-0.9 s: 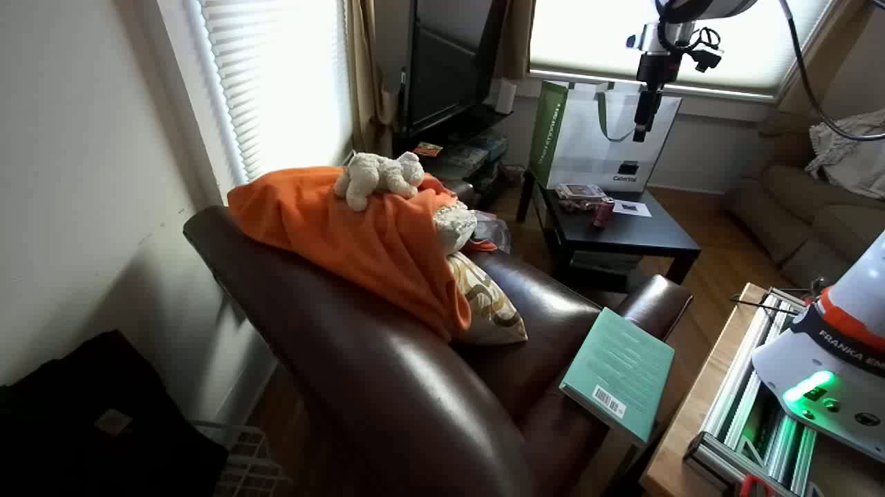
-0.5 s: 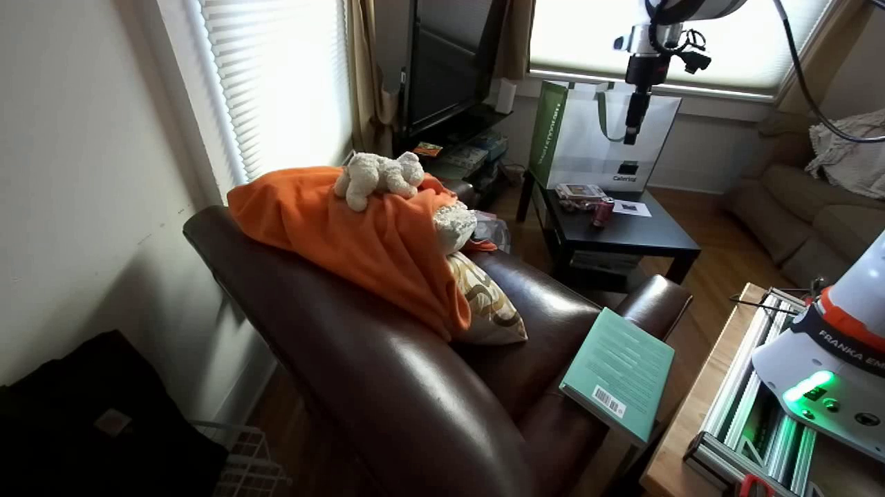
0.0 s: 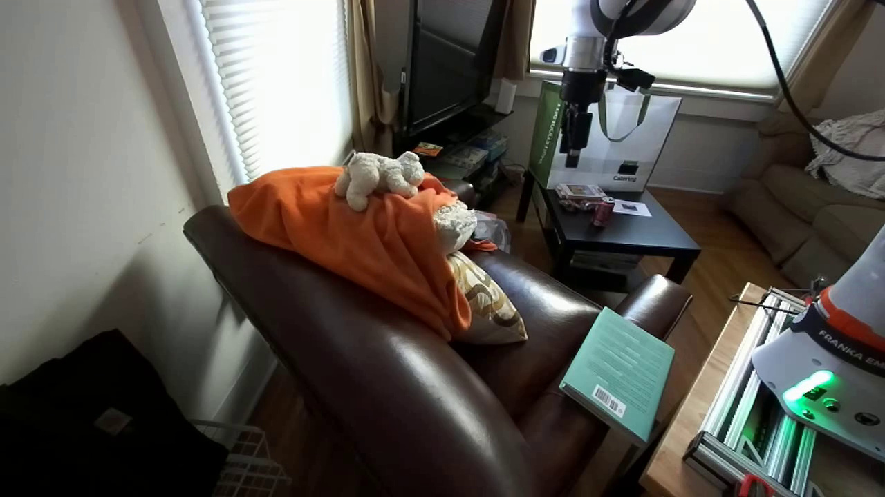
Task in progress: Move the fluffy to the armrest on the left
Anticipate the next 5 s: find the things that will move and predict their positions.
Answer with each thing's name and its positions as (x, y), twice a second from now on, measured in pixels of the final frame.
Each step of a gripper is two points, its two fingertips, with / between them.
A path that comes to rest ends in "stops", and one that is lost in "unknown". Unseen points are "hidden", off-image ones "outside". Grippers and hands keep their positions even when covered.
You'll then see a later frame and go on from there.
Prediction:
white plush toy: (379, 178) (379, 178) (379, 178) (379, 178) (378, 178) (376, 176) (375, 175) (376, 162) (384, 128) (426, 100) (469, 82)
gripper: (564, 153)/(571, 167) (478, 122)/(485, 142) (458, 125)/(464, 145) (427, 148)/(430, 169) (394, 145)/(391, 168) (385, 173)/(380, 188) (378, 175)/(376, 179) (376, 167)/(375, 170) (382, 127)/(381, 130) (421, 99)/(420, 102) (473, 77)/(472, 81)

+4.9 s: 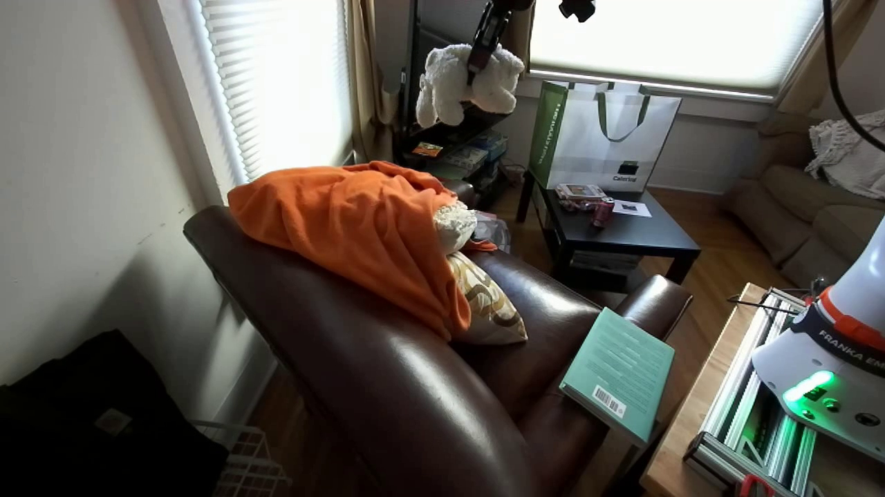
white plush toy: (467, 81) (474, 86) (494, 109) (506, 167) (507, 171) (507, 171) (494, 210) (477, 259) (466, 290) (450, 302) (418, 338)
gripper: (468, 78)/(467, 81) (474, 80)/(473, 83) (494, 101)/(493, 105) (504, 162)/(505, 166) (504, 164)/(506, 168) (504, 164)/(506, 168) (497, 207)/(499, 211) (469, 272)/(472, 278) (468, 271)/(471, 277) (453, 283)/(456, 289) (422, 320)/(424, 327)

